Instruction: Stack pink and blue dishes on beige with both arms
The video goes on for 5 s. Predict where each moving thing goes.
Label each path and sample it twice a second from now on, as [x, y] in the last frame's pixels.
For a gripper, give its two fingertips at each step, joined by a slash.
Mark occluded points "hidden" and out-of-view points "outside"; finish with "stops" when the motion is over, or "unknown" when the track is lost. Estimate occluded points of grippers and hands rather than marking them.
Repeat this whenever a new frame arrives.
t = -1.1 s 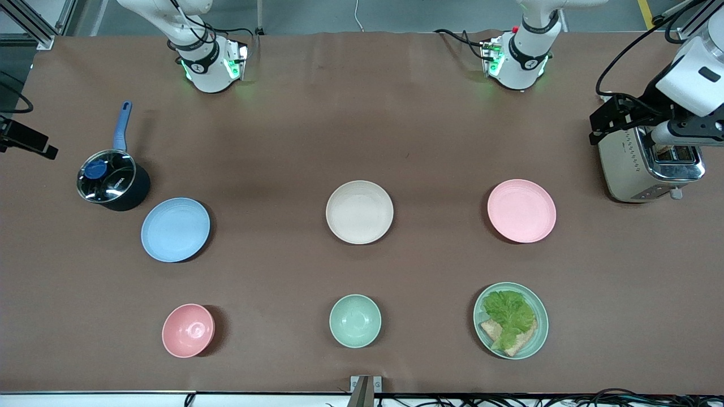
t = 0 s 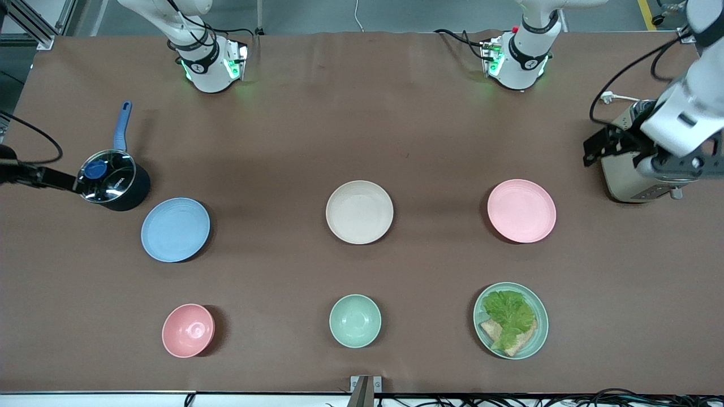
pink plate: [521, 210] [521, 210] [521, 210] [521, 210] [491, 202] [457, 194] [422, 186] [371, 193] [361, 208] stops
blue plate: [175, 230] [175, 230] [175, 230] [175, 230] [185, 227] [194, 224] [206, 221] [237, 218] [255, 220] [287, 218] [327, 210]
robot's left gripper: [588, 161]/[633, 162] [555, 203]/[591, 210] [548, 214]/[574, 224] [543, 215]/[561, 222] [547, 219]/[549, 220] [543, 214]/[545, 215] [455, 195]/[456, 195] [394, 198]/[395, 199] [389, 211]/[391, 211] [382, 217]/[395, 219] [426, 209]/[461, 211]
robot's right gripper: [42, 182]/[80, 188] [89, 210]/[116, 213] [119, 228]/[142, 227] [143, 227]/[157, 225] [152, 225]/[153, 225] [135, 218]/[135, 218] [174, 215]/[175, 215] [203, 212]/[204, 212] [215, 212]/[216, 212] [252, 210]/[253, 210] [297, 199]/[298, 199]

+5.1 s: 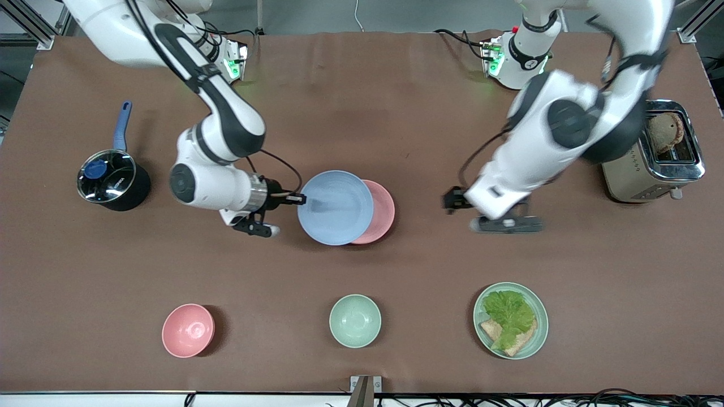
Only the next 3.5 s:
blue plate: [336, 208] [348, 208] [359, 208] stops
robot's left gripper: [451, 211]/[489, 212] [558, 192]/[604, 194] [620, 137]/[669, 139] [619, 132]/[672, 133] [617, 135]/[668, 136] stops
robot's right gripper: [304, 199]/[305, 199] [330, 199]/[331, 199] [327, 198]/[329, 198] [301, 208]/[321, 209] [195, 207]/[230, 210] [77, 180]/[115, 193] [8, 147]/[55, 155] [9, 146]/[55, 153]

